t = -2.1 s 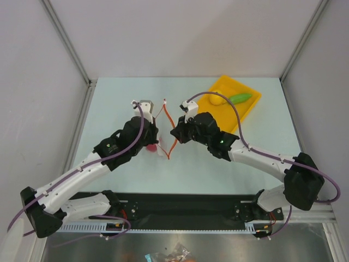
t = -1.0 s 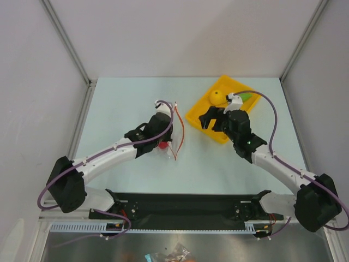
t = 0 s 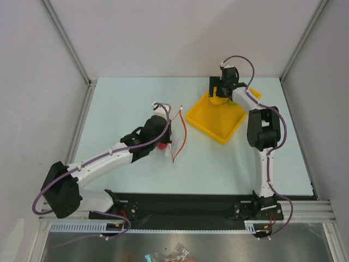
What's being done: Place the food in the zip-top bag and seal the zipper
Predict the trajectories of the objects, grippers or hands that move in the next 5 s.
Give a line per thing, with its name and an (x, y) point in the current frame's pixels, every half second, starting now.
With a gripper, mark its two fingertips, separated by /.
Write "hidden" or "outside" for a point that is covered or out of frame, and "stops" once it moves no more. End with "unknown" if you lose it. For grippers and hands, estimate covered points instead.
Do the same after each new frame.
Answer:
round yellow fruit: (217, 98) (218, 104) (205, 117) (189, 129) (178, 138) (174, 145) (172, 148) stops
robot's right gripper: (211, 94)/(227, 95) (215, 101)/(226, 101) (193, 113)/(206, 109) (183, 134)/(194, 126) (175, 141)/(186, 133) (176, 137)/(190, 130) (206, 114)/(222, 115) (226, 88)/(239, 101) (236, 96)/(245, 109) (236, 93)/(242, 105) (237, 93)/(243, 106)

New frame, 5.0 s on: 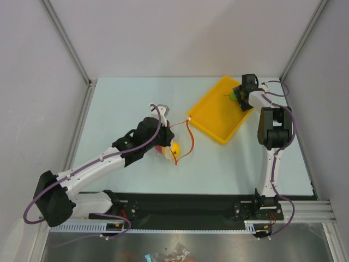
clear zip-top bag with orange zipper: (173, 141) (173, 141) (173, 141) (173, 141) (174, 142) (175, 143) (181, 148) (185, 149) (184, 145) (176, 136) (173, 137)
round yellow fruit: (172, 150) (172, 150) (172, 150) (172, 150) (172, 150) (173, 152) (178, 157) (183, 162) (182, 158) (176, 151) (172, 150)
green cucumber-like vegetable: (241, 97) (242, 97) (240, 96) (237, 99) (221, 106) (199, 129) (191, 133) (194, 140) (193, 143) (176, 137) (169, 135)
red pomegranate: (161, 146) (161, 146) (161, 146) (161, 146) (162, 146) (164, 147) (171, 151) (176, 159) (177, 155) (171, 148) (167, 148)
robot's left gripper: (174, 135)/(174, 135) (174, 135)/(174, 135) (174, 135)/(174, 135) (174, 135)/(174, 135) (174, 135)/(174, 135) (175, 136)/(175, 136) (181, 141)/(181, 141) (187, 143)/(187, 143) (181, 136)/(181, 136) (169, 129)/(169, 129) (168, 131)/(168, 131)
robot's right gripper: (237, 94)/(243, 107) (240, 90)/(245, 104) (242, 91)/(244, 103) (239, 96)/(242, 103) (220, 101)/(225, 107) (201, 124)/(207, 124) (187, 129)/(195, 125) (188, 137)/(196, 132) (184, 133)/(200, 123) (191, 129)/(203, 125) (187, 132)/(197, 129)

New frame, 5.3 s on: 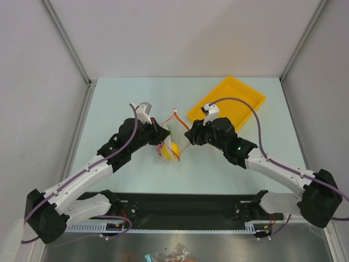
clear zip-top bag with orange zipper: (172, 137) (174, 140) (179, 142) (180, 145) (179, 149) (179, 153) (180, 157) (181, 164) (182, 171) (182, 174) (181, 175)
round yellow fruit: (170, 150) (173, 152) (181, 157) (183, 161) (182, 163) (180, 166) (179, 169) (176, 176) (176, 183) (175, 185) (173, 184)
green cucumber-like vegetable: (165, 134) (170, 137) hidden hidden hidden (187, 146) (188, 149) (193, 159) (199, 170) (199, 174) (198, 175)
red pomegranate: (164, 148) (168, 148) hidden hidden hidden (185, 160) (185, 162) (185, 170) (187, 179) (188, 183) (188, 183)
robot's left gripper: (169, 132)/(169, 132) (177, 138)/(177, 138) (175, 137)/(182, 139) (168, 133)/(181, 138) (167, 133)/(181, 137) (175, 136)/(175, 136) (177, 138)/(177, 138) (185, 149)/(185, 149) (190, 161)/(190, 161) (186, 155)/(189, 161) (179, 144)/(184, 156)
robot's right gripper: (185, 134)/(192, 131) (184, 137)/(184, 137) (183, 139)/(183, 139) (180, 141)/(180, 141) (175, 146)/(175, 146) (169, 154)/(174, 147) (192, 134)/(200, 125) (193, 149)/(197, 135) (195, 153)/(197, 140) (194, 152)/(194, 152) (190, 156)/(190, 156)

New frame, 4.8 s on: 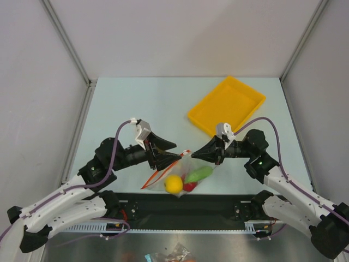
clear zip-top bag with orange zipper: (182, 175) (181, 176) (181, 175) (183, 171) (188, 166) (193, 160) (197, 158) (202, 156) (196, 145) stops
round yellow fruit: (173, 184) (173, 185) (174, 185) (178, 183) (184, 178) (185, 171) (185, 166) (185, 161) (183, 147) (184, 143) (184, 143)
green cucumber-like vegetable: (198, 175) (198, 175) (198, 174) (200, 170) (206, 164) (206, 162) (207, 165) (207, 167) (206, 158) (203, 151) (203, 151)
red pomegranate: (188, 183) (188, 183) (188, 182) (191, 179) (197, 175) (196, 170) (194, 169) (191, 167) (191, 161) (191, 156) (191, 156)
robot's left gripper: (177, 145)/(182, 156) (181, 145)/(186, 155) (186, 151)/(186, 152) (188, 151)/(188, 151) (188, 151)/(188, 151) (188, 151)/(189, 151) (187, 152)/(187, 152) (171, 138)/(185, 150) (138, 133)/(156, 132) (134, 140)/(151, 133) (139, 139)/(157, 133)
robot's right gripper: (191, 155)/(191, 155) (189, 157)/(189, 157) (189, 156)/(189, 156) (196, 146)/(196, 146) (197, 142)/(197, 142) (240, 123)/(240, 123) (259, 126)/(259, 126) (254, 121)/(267, 131) (248, 118)/(262, 131) stops

